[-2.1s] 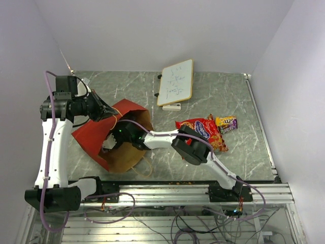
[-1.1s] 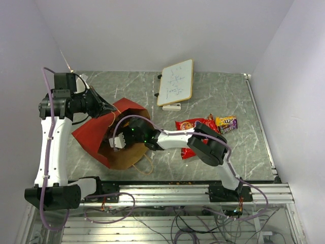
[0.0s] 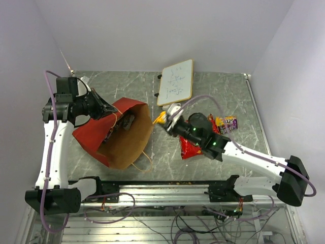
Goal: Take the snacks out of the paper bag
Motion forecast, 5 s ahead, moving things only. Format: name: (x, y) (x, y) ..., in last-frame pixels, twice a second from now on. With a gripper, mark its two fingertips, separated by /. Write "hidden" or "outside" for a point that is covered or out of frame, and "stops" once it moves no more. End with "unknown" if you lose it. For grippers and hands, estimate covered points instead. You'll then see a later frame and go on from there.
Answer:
yellow candy packet: (161, 118) (222, 114) (227, 128) (228, 135) (229, 133) stops
robot's right gripper: (159, 122)/(162, 118) (225, 102)/(228, 105) (237, 133)/(238, 137) (234, 131)/(234, 137) (236, 120)/(237, 136) (188, 98)/(202, 101) (144, 137)/(148, 121) (138, 145)/(136, 130) (135, 142)/(130, 128) (132, 137)/(127, 125) (127, 134)/(122, 122)

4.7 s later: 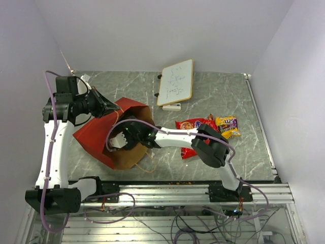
robot's left gripper: (120, 107)/(120, 107) (120, 108)/(120, 108) (120, 110)/(120, 110) (119, 110)/(119, 110) (119, 111)/(119, 111) (119, 113)/(119, 113) (121, 116)/(121, 116) (120, 119)/(120, 119) (120, 118)/(120, 118) (119, 116)/(119, 116) (119, 115)/(119, 115)
robot's right gripper: (130, 135)/(125, 123) (127, 134)/(123, 122) (128, 128)/(126, 123) (128, 126)/(128, 126) (128, 126)/(128, 125) (133, 126)/(131, 118) (130, 124)/(126, 113) (127, 116)/(126, 113) (126, 118)/(125, 115) (130, 126)/(129, 123) (133, 134)/(133, 131)

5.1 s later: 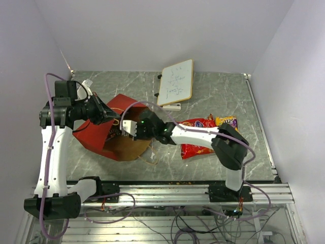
red paper bag: (116, 129) (117, 129) (118, 129) (120, 131) (121, 132) (121, 133) (121, 134) (121, 134) (121, 134) (119, 135) (120, 136)
small silver snack packet: hidden (152, 126) hidden hidden (235, 140) (232, 144) (233, 144) (233, 144) hidden hidden (233, 144)
dark brown candy packet: hidden (122, 115) hidden hidden hidden hidden hidden hidden hidden hidden (127, 126)
robot's left gripper: (119, 115)/(119, 115) (119, 114)/(119, 114) (122, 121)/(122, 121) (125, 123)/(125, 123) (126, 127)/(126, 127) (127, 125)/(127, 125) (127, 124)/(127, 124) (127, 125)/(127, 125) (126, 125)/(126, 125) (125, 121)/(125, 121) (125, 122)/(125, 122)
robot's right gripper: (134, 134)/(134, 131) (147, 129)/(148, 127) (191, 109)/(194, 109) (240, 128)/(242, 130) (238, 139)/(239, 141) (231, 137)/(238, 149) (230, 132)/(240, 146) (184, 128)/(197, 132) (131, 147)/(143, 140) (115, 137)/(125, 134) (114, 140)/(124, 136)

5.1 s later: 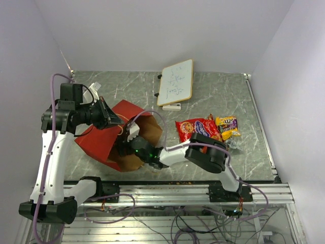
purple M&M's packet: hidden (117, 140) hidden hidden hidden (121, 146) (129, 147) (137, 139) (168, 117) (214, 113) (226, 126)
robot's left gripper: (124, 122)/(124, 122) (123, 119)/(123, 119) (122, 119)/(122, 119) (123, 117)/(123, 117) (119, 122)/(119, 122) (118, 125)/(118, 125) (120, 123)/(120, 123) (122, 122)/(122, 122) (123, 121)/(123, 121) (125, 121)/(125, 121) (130, 122)/(130, 122)
robot's right gripper: (115, 145)/(126, 138) (127, 158)/(128, 143) (125, 153)/(120, 141) (117, 144)/(113, 132) (116, 135)/(115, 133) (125, 136)/(125, 135) (135, 140)/(135, 139) (144, 133)/(144, 132) (176, 112)/(177, 112) (226, 110)/(227, 110) (237, 126)/(238, 125)

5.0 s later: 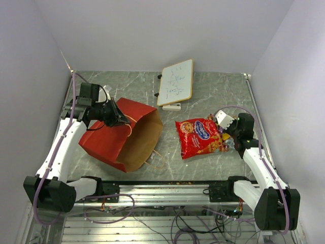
red paper bag: (123, 134) (123, 134) (123, 134) (122, 134) (121, 133) (118, 136) (114, 138) (112, 141) stops
dark brown candy packet: hidden hidden hidden hidden (127, 120) (127, 123) (126, 126) (124, 129) (122, 132) (122, 131) hidden
robot's left gripper: (130, 122)/(130, 122) (131, 121)/(131, 121) (131, 122)/(131, 122) (130, 112)/(130, 112) (126, 112)/(126, 112) (121, 109)/(121, 109) (116, 114)/(116, 114) (111, 119)/(111, 119) (112, 125)/(112, 125) (115, 121)/(115, 121) (116, 122)/(116, 122)
robot's right gripper: (237, 126)/(238, 125) (236, 129)/(238, 127) (229, 123)/(238, 118) (194, 127)/(201, 118) (155, 141)/(157, 128) (144, 142)/(145, 130) (135, 144)/(133, 131) (126, 152)/(121, 141) (117, 151)/(114, 140) (121, 145)/(118, 136) (124, 136)/(120, 128)

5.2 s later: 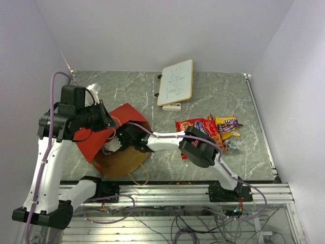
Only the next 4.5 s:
red paper bag: (113, 141) (112, 137) (112, 135) (120, 138) (123, 144) (124, 143) (124, 143) stops
dark brown candy packet: hidden hidden hidden hidden hidden hidden (140, 132) (190, 111) (220, 110) (227, 119)
robot's left gripper: (118, 124)/(118, 124) (117, 128)/(117, 128) (116, 128)/(116, 128) (116, 123)/(116, 123) (118, 115)/(118, 115) (118, 113)/(118, 113) (119, 115)/(119, 115) (120, 118)/(120, 118) (120, 118)/(120, 118) (120, 115)/(120, 115)
robot's right gripper: (124, 134)/(120, 125) (125, 126)/(121, 118) (122, 121)/(121, 119) (122, 125)/(122, 124) (122, 139)/(121, 138) (135, 144)/(135, 143) (148, 129)/(148, 129) (194, 87)/(195, 87) (227, 108)/(227, 109) (232, 116)/(232, 117)

